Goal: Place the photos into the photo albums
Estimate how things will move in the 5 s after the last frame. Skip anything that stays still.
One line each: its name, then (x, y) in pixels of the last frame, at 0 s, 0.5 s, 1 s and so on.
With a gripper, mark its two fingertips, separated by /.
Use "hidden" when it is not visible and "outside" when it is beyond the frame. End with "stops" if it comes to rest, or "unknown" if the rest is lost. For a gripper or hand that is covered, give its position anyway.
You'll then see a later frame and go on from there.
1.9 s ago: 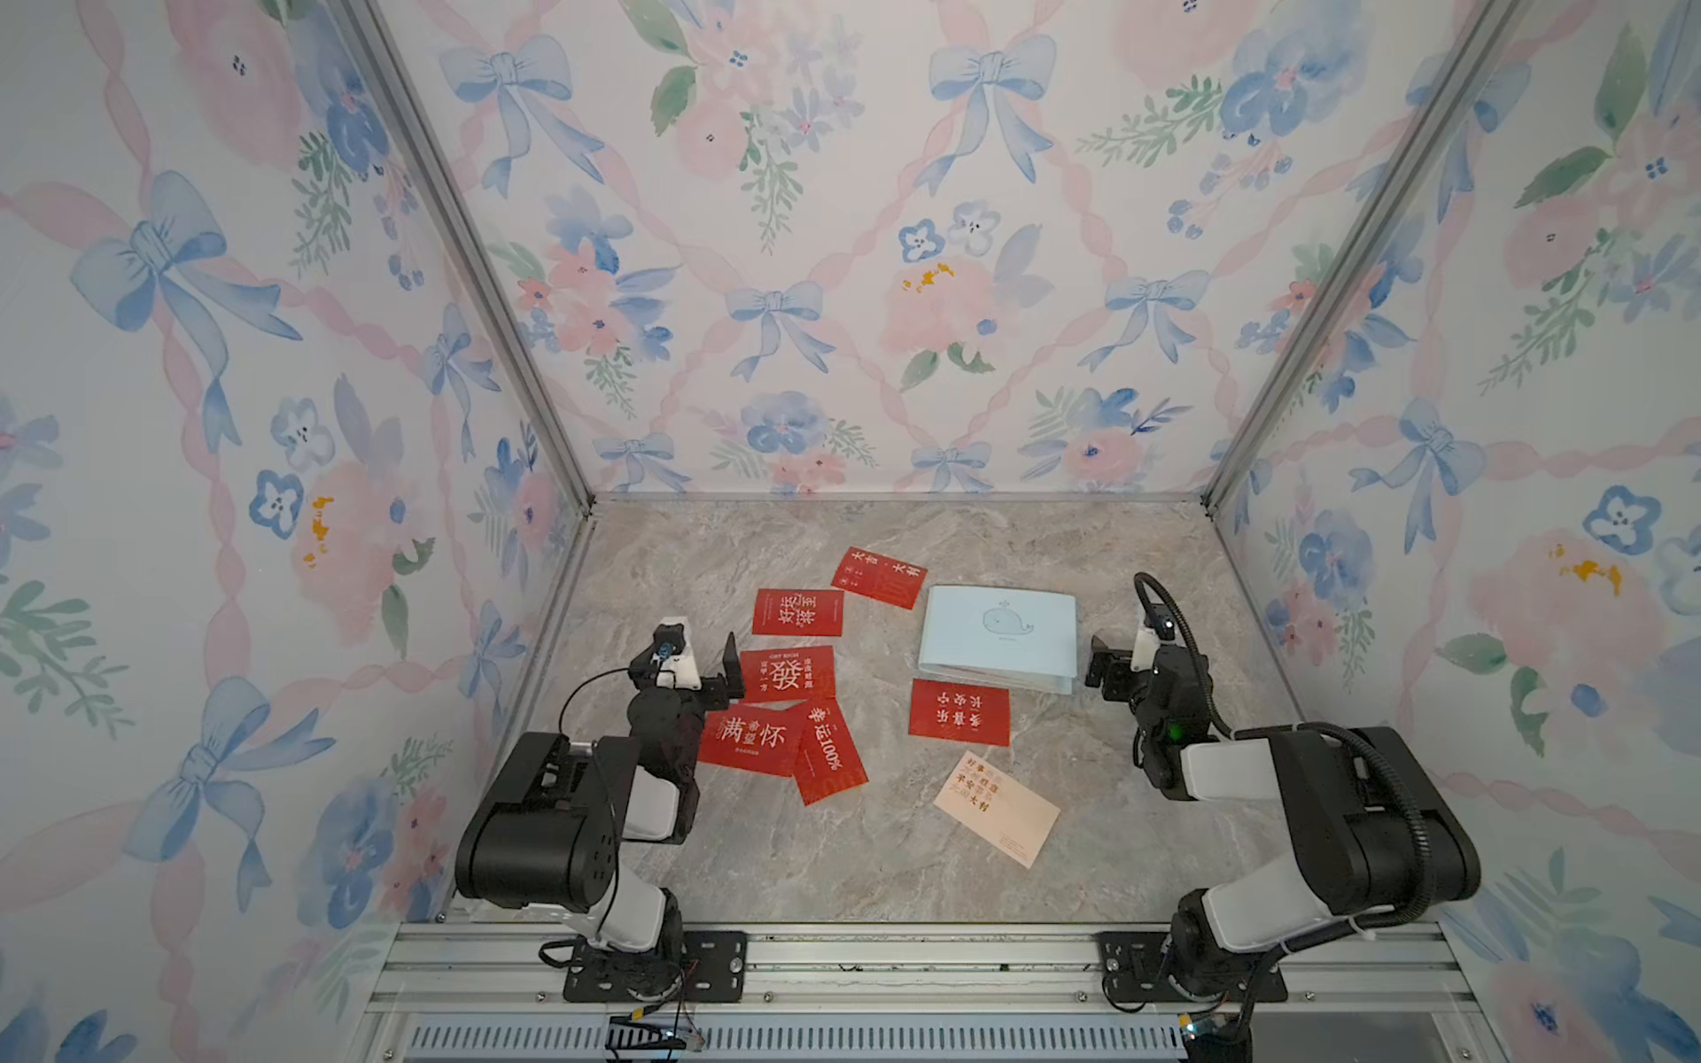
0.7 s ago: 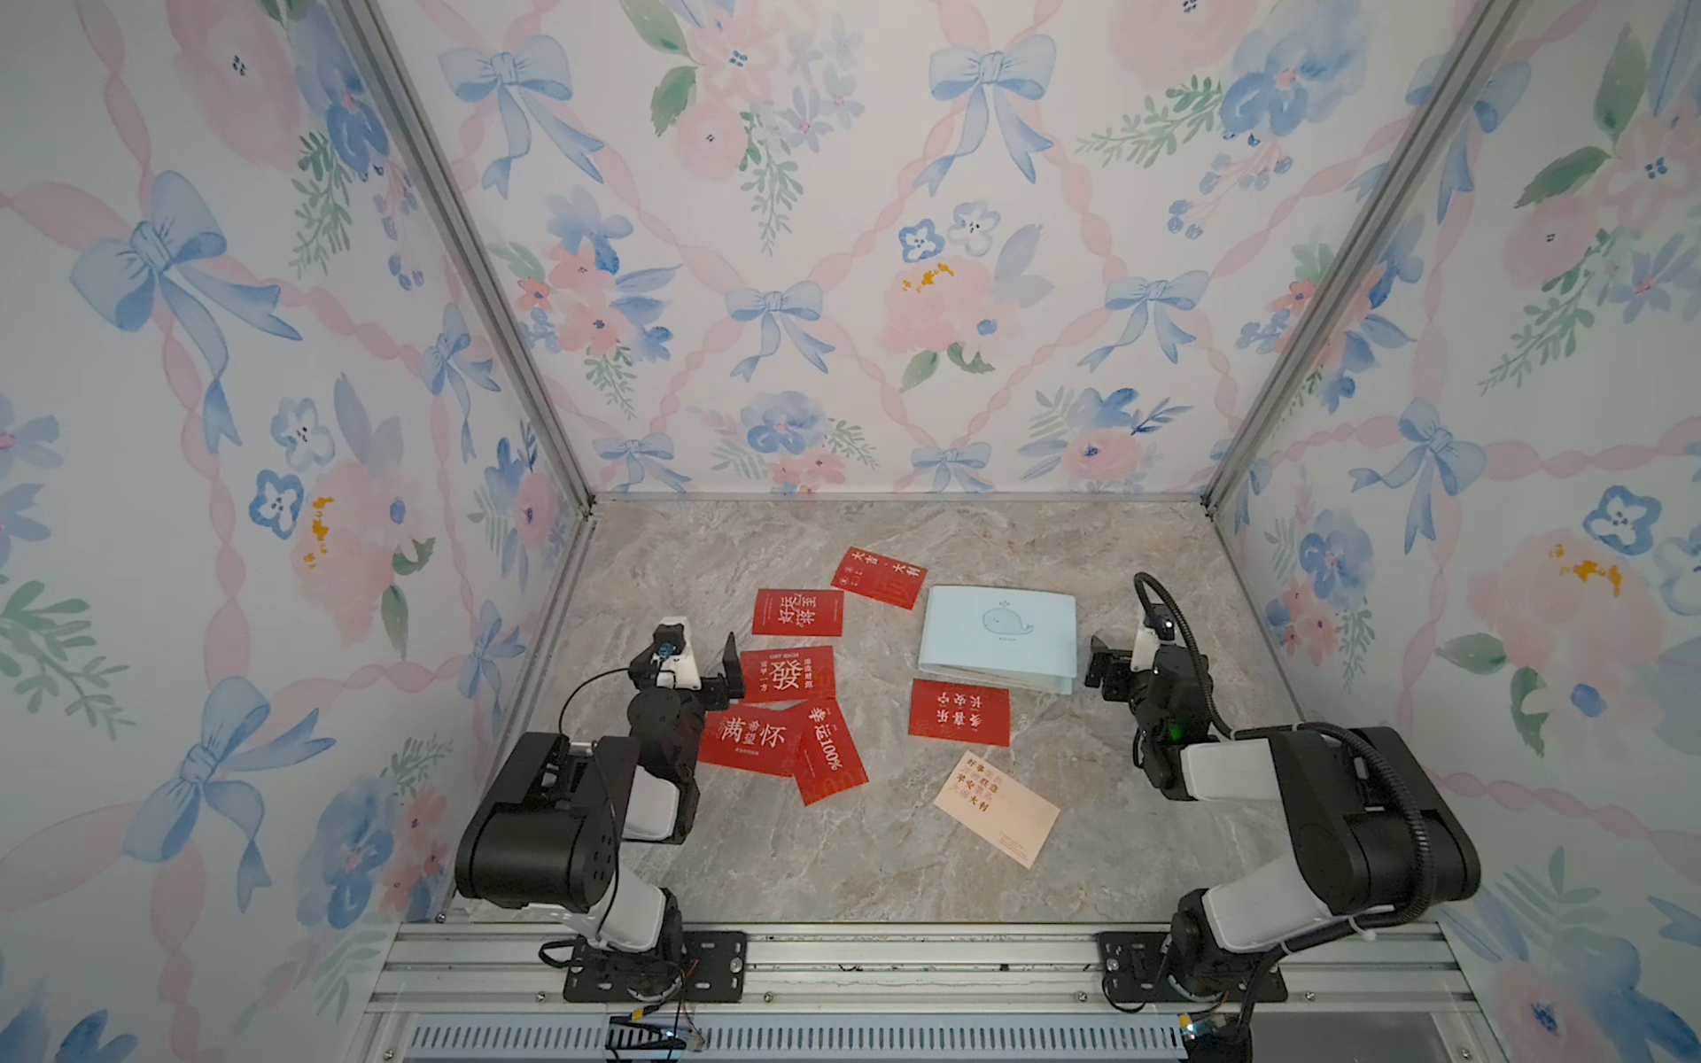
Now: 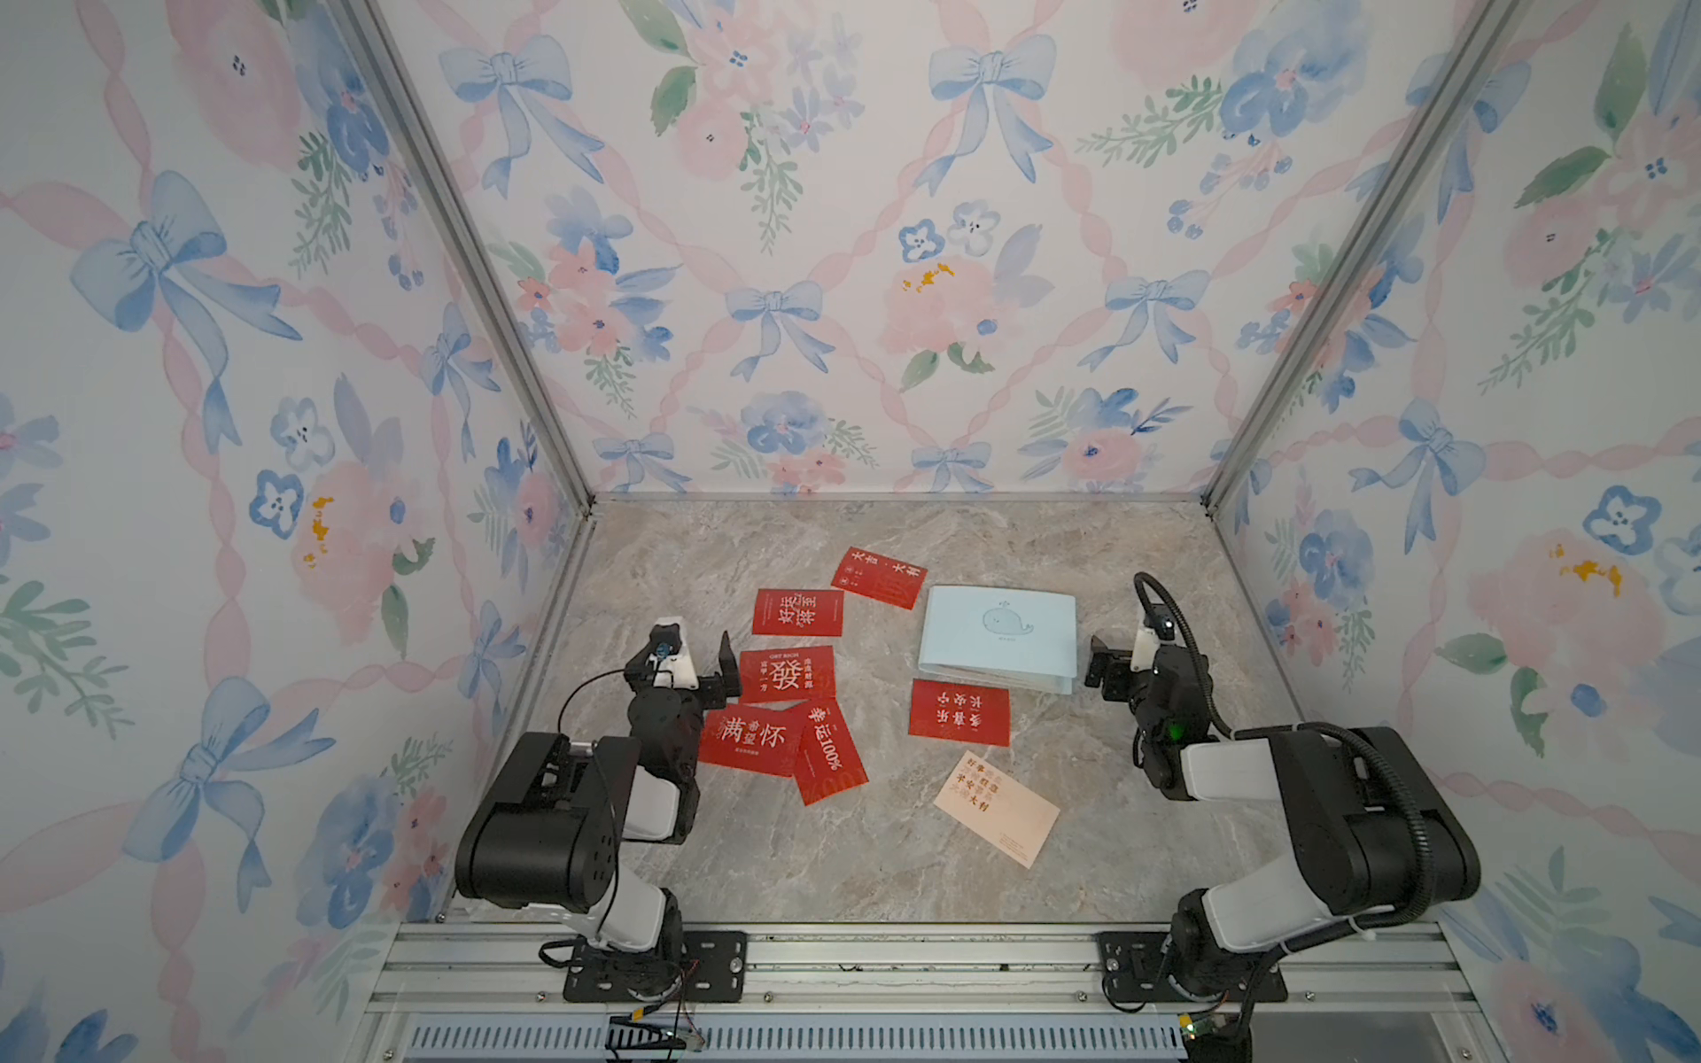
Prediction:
light blue photo album: (999, 638) (999, 638) (999, 638) (999, 638) (1030, 650) (1070, 669) (1100, 686) stops
robot's left gripper: (662, 638)/(728, 636) (631, 624)/(698, 605) (775, 585)/(834, 582) (894, 612)/(946, 613) (949, 621)/(998, 620) (1015, 652)/(1065, 654) (1017, 657)/(1066, 659) (1020, 660)/(1069, 663) stops
robot's right gripper: (1097, 639)/(1161, 643) (1129, 571)/(1189, 589) (1078, 608)/(1119, 639) (1050, 622)/(1089, 652) (1043, 630)/(1079, 657) (1130, 638)/(1170, 675) (1136, 691)/(1181, 732) (1111, 697)/(1157, 734) (1112, 685)/(1157, 722) (1110, 653)/(1147, 691) (1114, 621)/(1146, 658)

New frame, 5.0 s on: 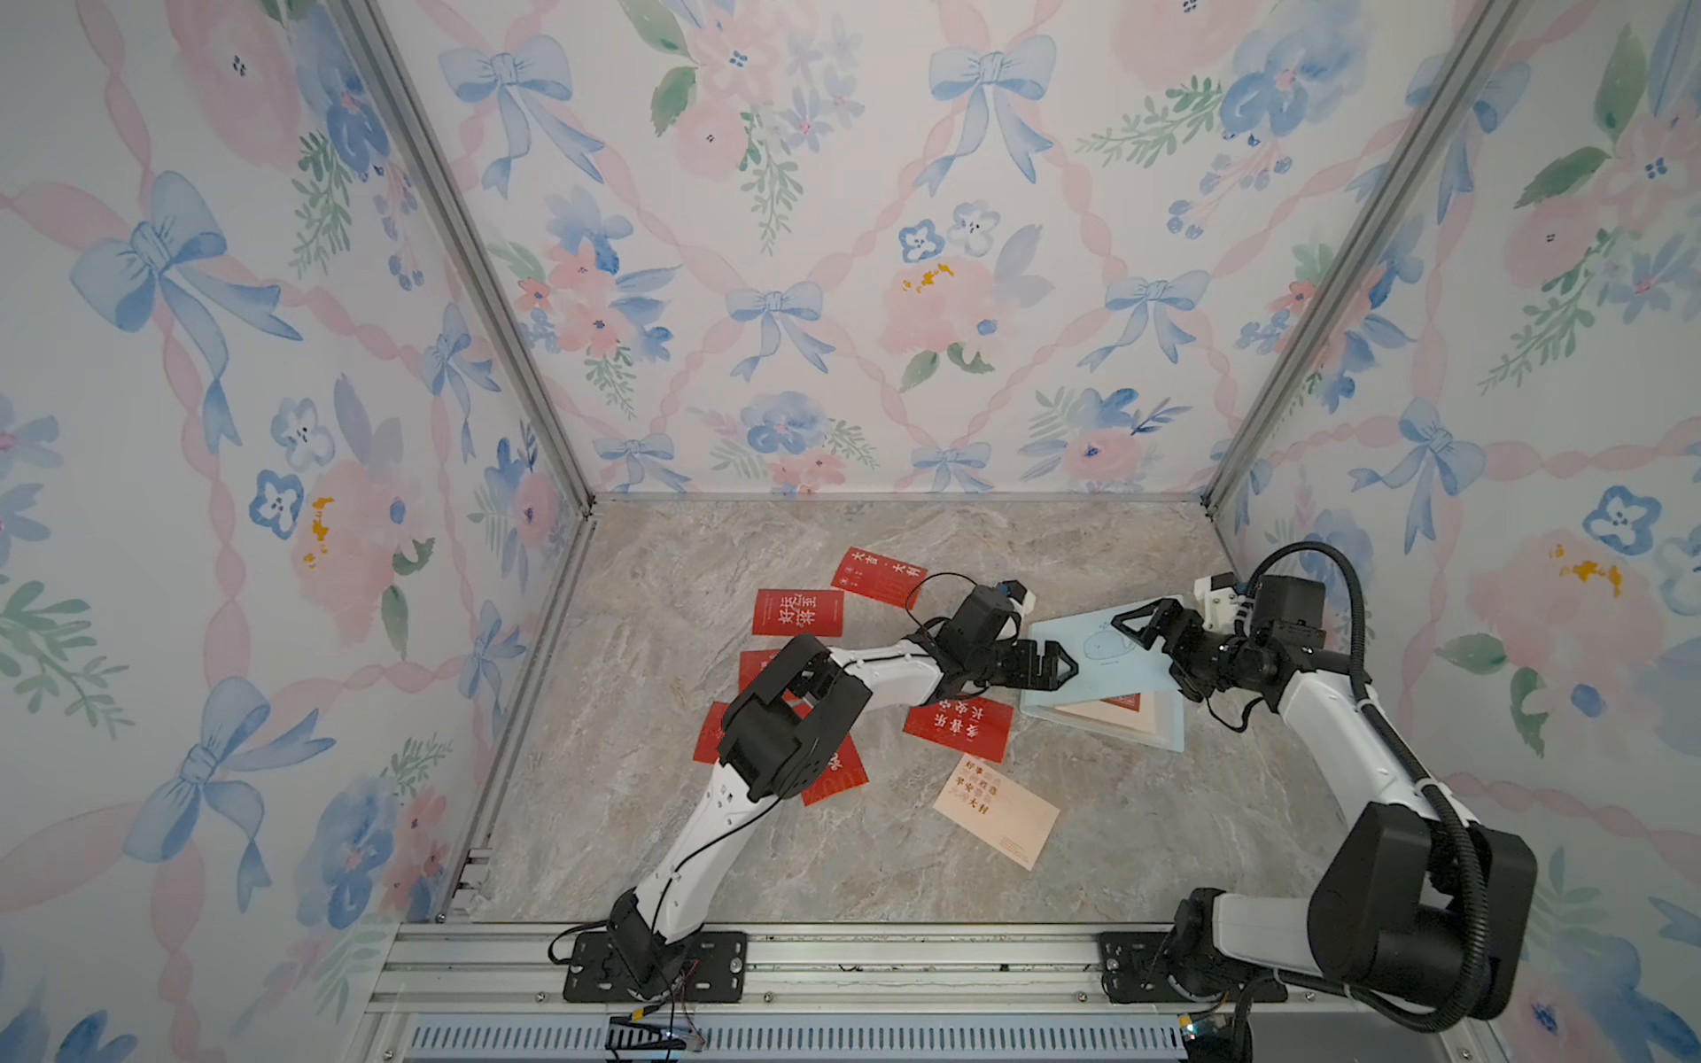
light blue photo album: (1100, 675) (1096, 674) (1090, 670) (1045, 656) (1041, 656) (1038, 656) (1033, 664) (1031, 667) (1029, 669) stops
robot's left gripper: (1029, 668)/(1078, 670) (1010, 645)/(1058, 644) (943, 627)/(991, 621) (850, 623)/(897, 611) (836, 611)/(883, 600) (948, 628)/(996, 631) (922, 633)/(958, 629) (918, 636)/(952, 632) (915, 656)/(948, 652) stops
robot's right gripper: (1114, 621)/(1146, 658) (1069, 583)/(1102, 614) (998, 565)/(1034, 589) (923, 553)/(960, 573) (915, 525)/(951, 545) (900, 547)/(934, 569) (961, 532)/(993, 561) (1106, 649)/(1150, 685) (1124, 674)/(1165, 715) (1108, 671)/(1150, 708) (1087, 665)/(1131, 699)

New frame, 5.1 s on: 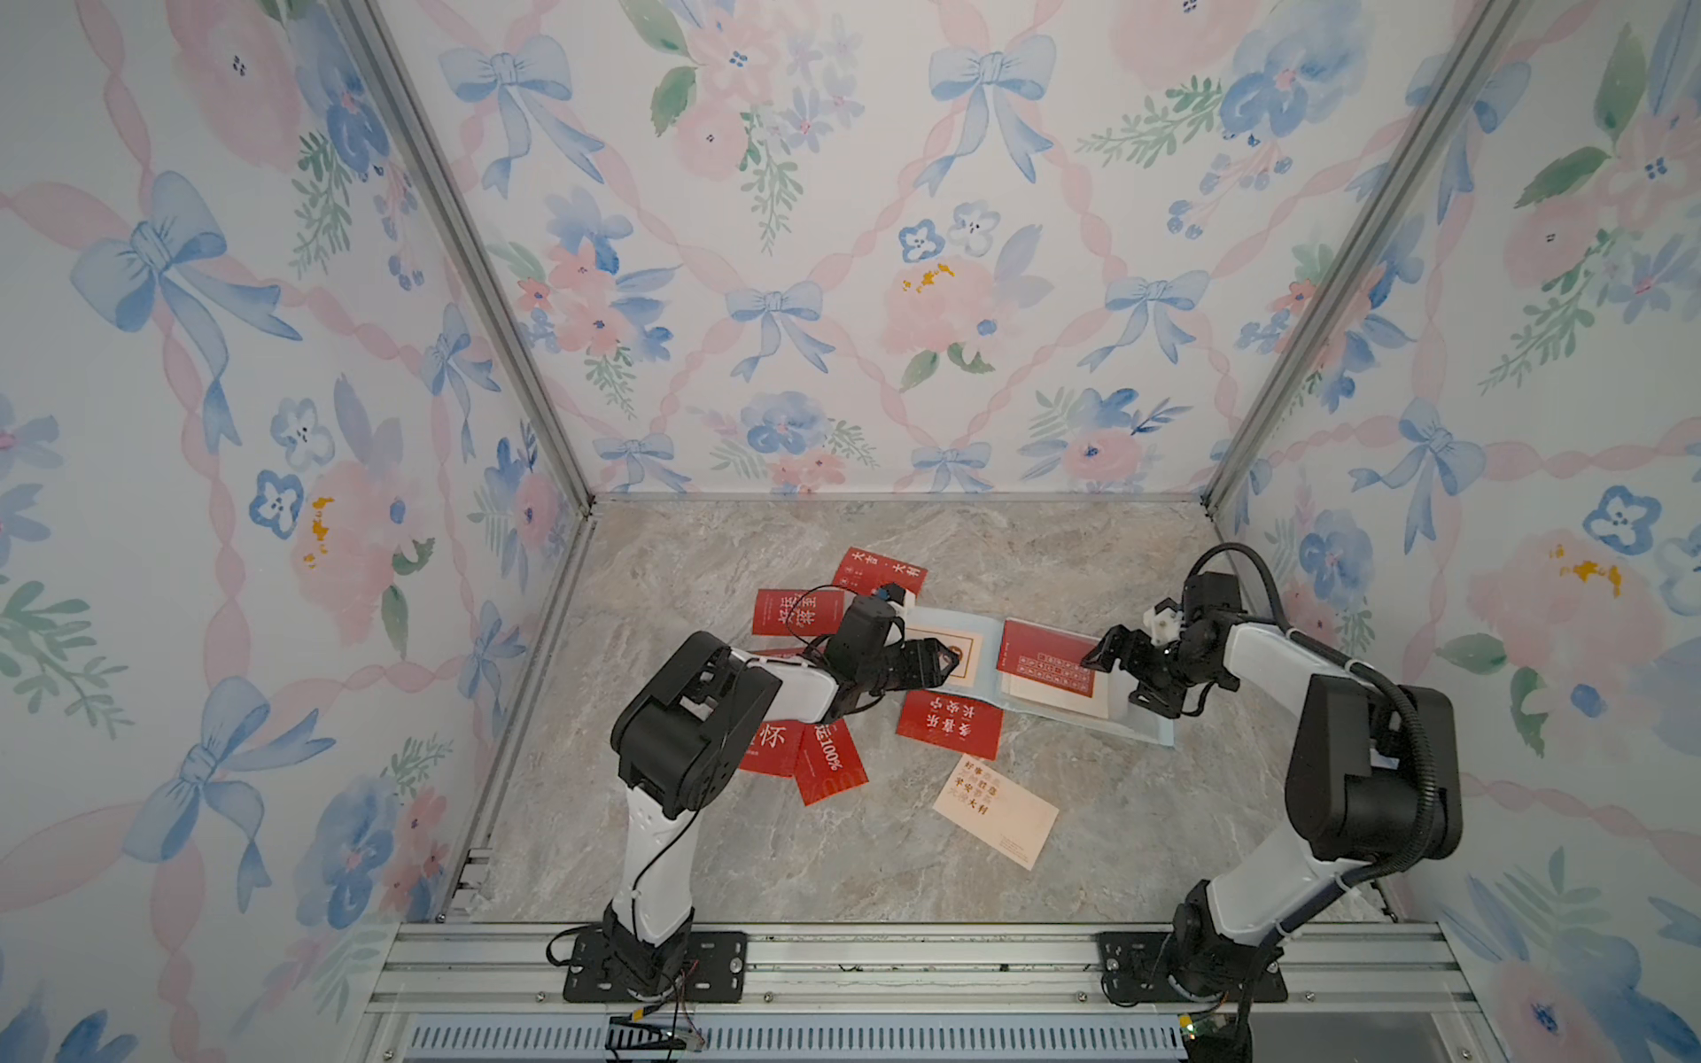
robot's left gripper: (925, 665)/(958, 661) (930, 666)/(963, 663) (934, 669)/(967, 666) (939, 672)/(971, 669) (940, 670)/(973, 667) (895, 658)/(927, 650) (837, 640)/(868, 629) (889, 659)/(920, 649) (888, 685)/(917, 674) (911, 779)/(946, 779) (924, 777)/(960, 783)
robot's right gripper: (1082, 663)/(1126, 696) (1057, 647)/(1098, 678) (1059, 659)/(1102, 689) (1049, 642)/(1090, 670) (1002, 604)/(1041, 627) (941, 588)/(981, 607) (953, 596)/(993, 616) (1033, 651)/(1078, 677) (1032, 674)/(1080, 696) (1012, 793)/(1067, 815) (1011, 819)/(1067, 846)

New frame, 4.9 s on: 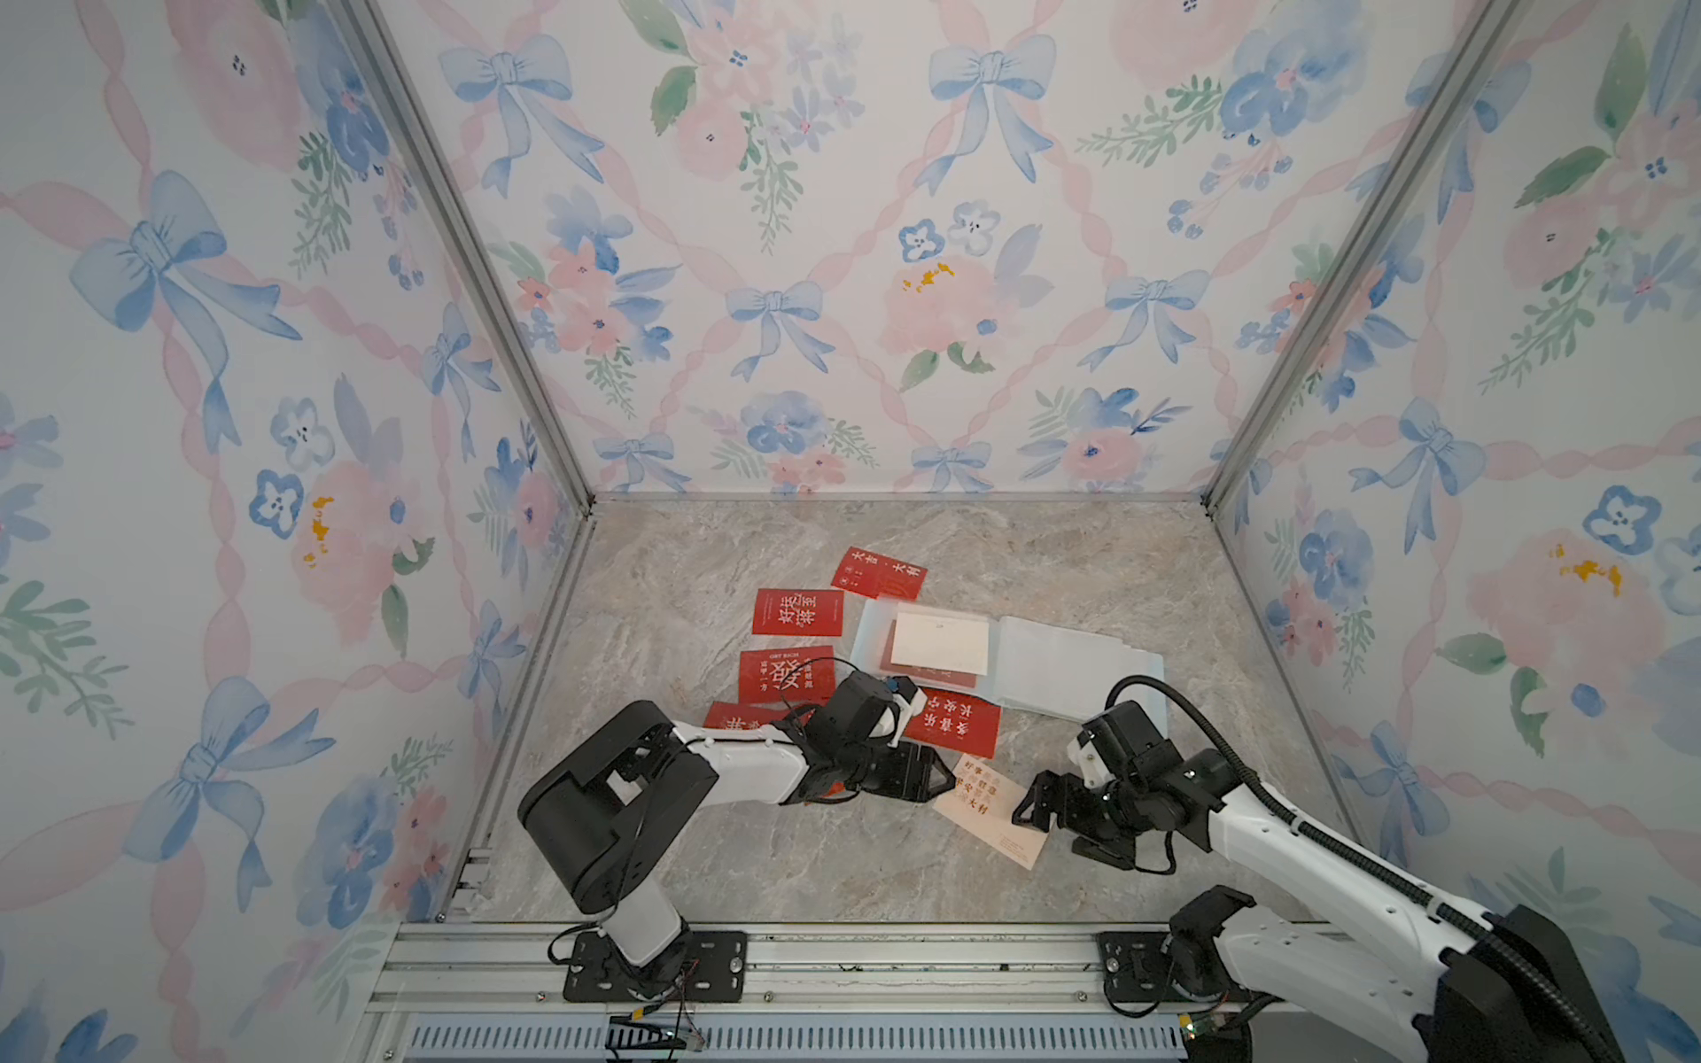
peach card with red characters: (994, 811) (987, 808) (988, 806) (990, 804) (990, 800) (988, 795) (987, 791) (998, 751) (995, 698) (987, 665) (977, 641)
robot's left gripper: (919, 779)/(954, 785) (944, 778)/(978, 786) (941, 778)/(974, 787) (936, 781)/(966, 790) (933, 782)/(961, 791) (933, 782)/(959, 790) (933, 782)/(959, 789) (912, 772)/(940, 776) (897, 704)/(921, 703) (886, 672)/(905, 669) (891, 664)/(909, 662)
robot's right gripper: (1015, 820)/(1071, 847) (985, 809)/(1037, 836) (985, 799)/(1038, 827) (1008, 785)/(1052, 819) (998, 783)/(1035, 815) (1014, 786)/(1036, 807) (1033, 790)/(1037, 794) (1040, 749)/(1041, 750) (1040, 688)/(1040, 689) (1038, 651)/(1039, 651) (1030, 630)/(1031, 630)

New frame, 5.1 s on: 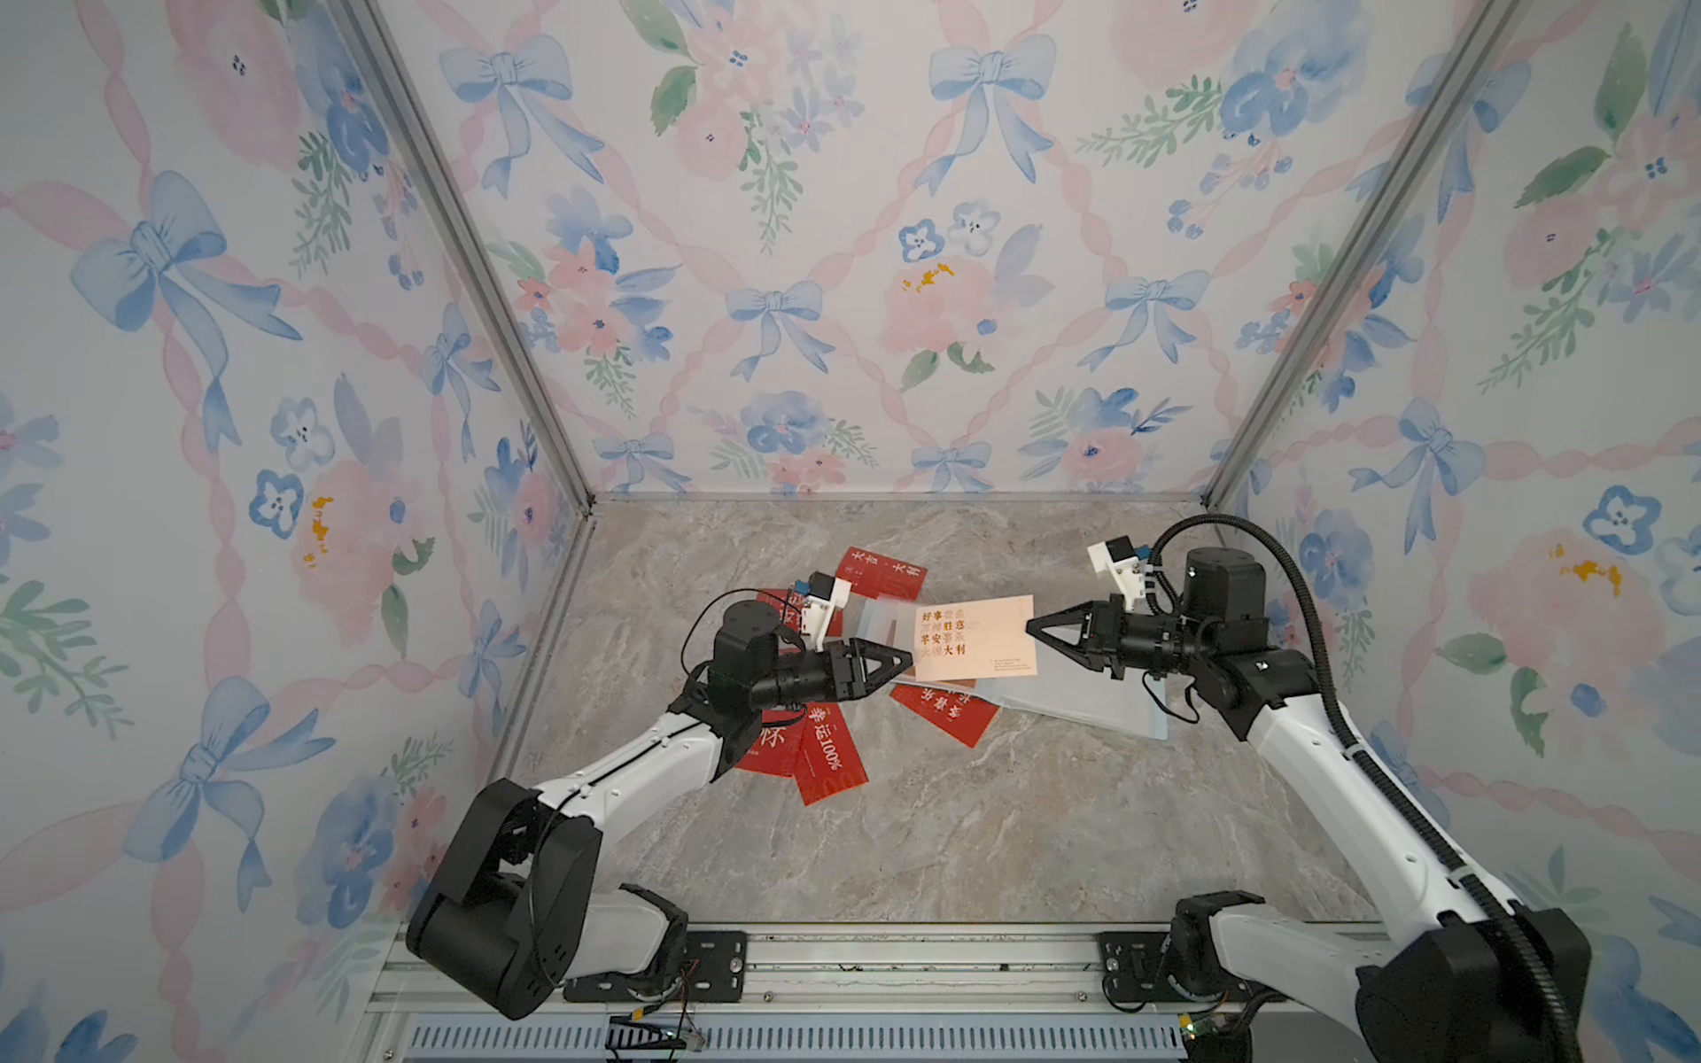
robot's left gripper: (893, 664)/(910, 661) (908, 655)/(920, 651) (915, 641)/(919, 639) (917, 639)/(917, 639) (914, 640)/(914, 639) (937, 608)/(938, 608) (946, 619)/(946, 619) (948, 622)/(949, 622) (948, 628)/(949, 628) (948, 638)/(949, 638) (940, 649)/(941, 648)
robot's right gripper: (1030, 625)/(1030, 626) (1010, 623)/(1010, 623) (1008, 625)/(1008, 625) (1008, 629)/(1009, 630) (1032, 619)/(1041, 632) (1080, 640)/(1093, 656) (1094, 655)/(1107, 671) stops

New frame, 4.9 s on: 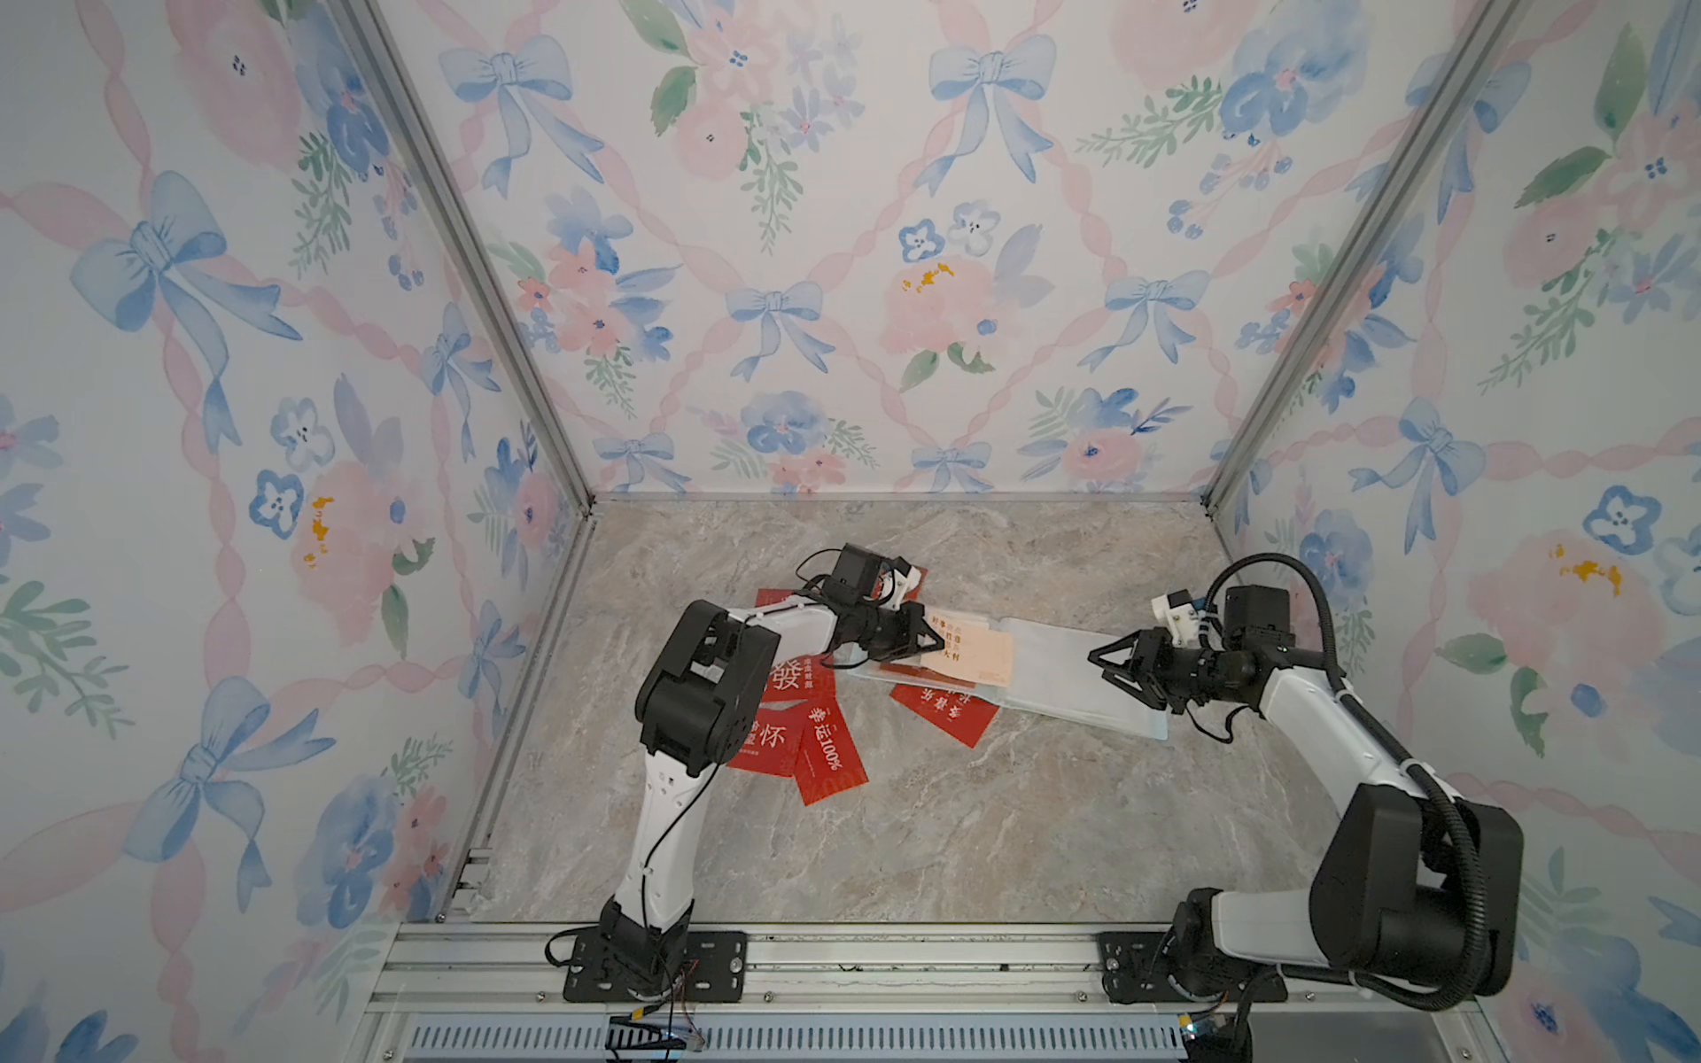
peach card with red characters: (957, 648) (965, 650) (969, 651) (957, 651) (966, 651) (979, 651) (1000, 656) (1016, 660) (1024, 661) stops
robot's left gripper: (942, 646)/(943, 646) (944, 652)/(945, 651) (957, 645)/(958, 645) (942, 646)/(943, 645) (945, 652)/(946, 652) (963, 645)/(964, 645) (985, 648)/(986, 647) (1003, 654)/(1004, 654) (1011, 656)/(1015, 655) (995, 656)/(1010, 652) (991, 652)/(1008, 650)

